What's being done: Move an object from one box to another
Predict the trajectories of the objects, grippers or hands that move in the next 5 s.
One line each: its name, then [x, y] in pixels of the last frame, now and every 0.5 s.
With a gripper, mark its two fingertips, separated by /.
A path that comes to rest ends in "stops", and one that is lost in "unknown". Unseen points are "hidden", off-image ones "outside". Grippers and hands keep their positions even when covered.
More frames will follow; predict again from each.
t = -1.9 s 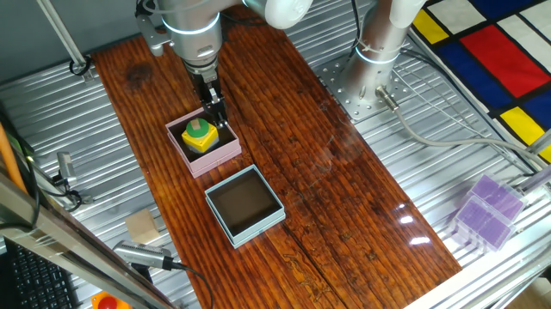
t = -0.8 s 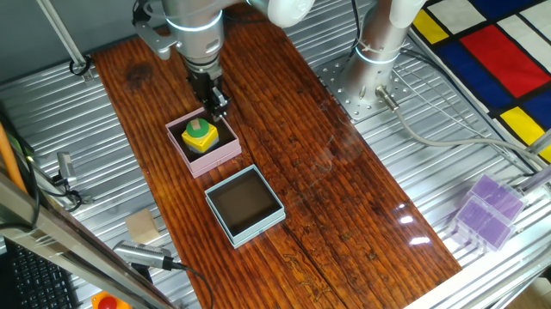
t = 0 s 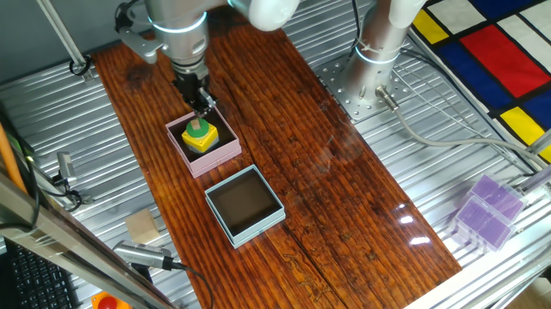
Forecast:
small wooden block: [195, 124] [195, 124] [195, 124] [195, 124] [196, 124] [199, 127] [210, 140] stops
gripper: [199, 114]/[199, 114] [199, 122]/[190, 116] [203, 127]/[187, 116] [203, 129]/[188, 119] [199, 127]/[191, 121] [198, 126]/[192, 121] [210, 142]/[205, 137] stops

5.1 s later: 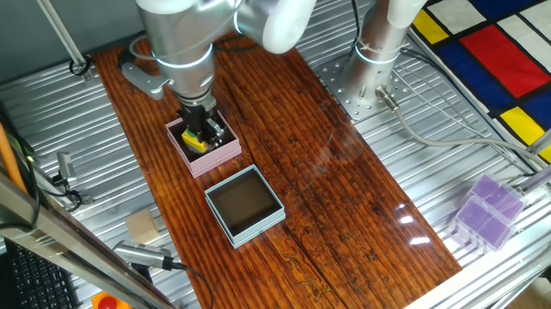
small wooden block: [211, 143] [209, 145] [235, 174] [242, 188] [240, 190] [236, 189] [235, 190] stops
gripper: [210, 145]/[204, 140] [209, 147]/[203, 143] [231, 171]/[225, 166] [245, 191]/[239, 186] [244, 189]/[237, 185] [243, 186]/[232, 179] [240, 176]/[221, 166] [224, 148]/[205, 139] [220, 139]/[201, 129] [222, 139]/[199, 128] [223, 141]/[198, 125]

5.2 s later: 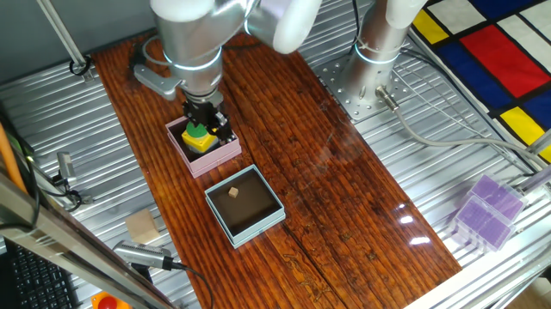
yellow switch with green button: [200, 136] [200, 136] [200, 136] [200, 136] [200, 136] [199, 136] [198, 136] [199, 133] [201, 130] [211, 136] [220, 142]
gripper: [222, 141]/[198, 125] [210, 130]/[185, 116] [206, 131]/[182, 118] [205, 133]/[181, 120] [205, 134]/[182, 122] [206, 136]/[184, 124] [202, 136]/[186, 126] [202, 127]/[184, 117] [206, 126]/[188, 115] [215, 132]/[198, 120] [223, 140]/[207, 126]

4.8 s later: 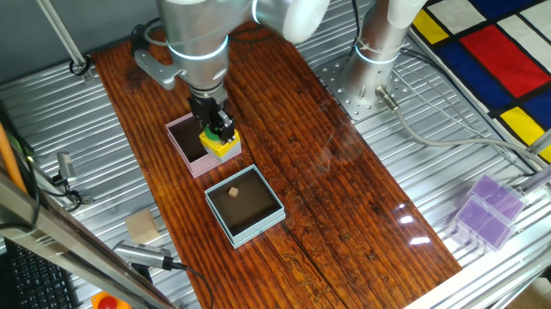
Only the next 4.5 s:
yellow switch with green button: [220, 142] [220, 142] [220, 142] [223, 146] [244, 181] [241, 191] [240, 194] stops
gripper: [222, 140]/[206, 126] [223, 139]/[206, 127] [224, 139]/[205, 128] [229, 147]/[212, 135] [247, 177]/[230, 163] [246, 192]/[229, 177] [245, 196]/[228, 182] [246, 195]/[228, 182] [246, 190]/[222, 175] [237, 165]/[216, 153]

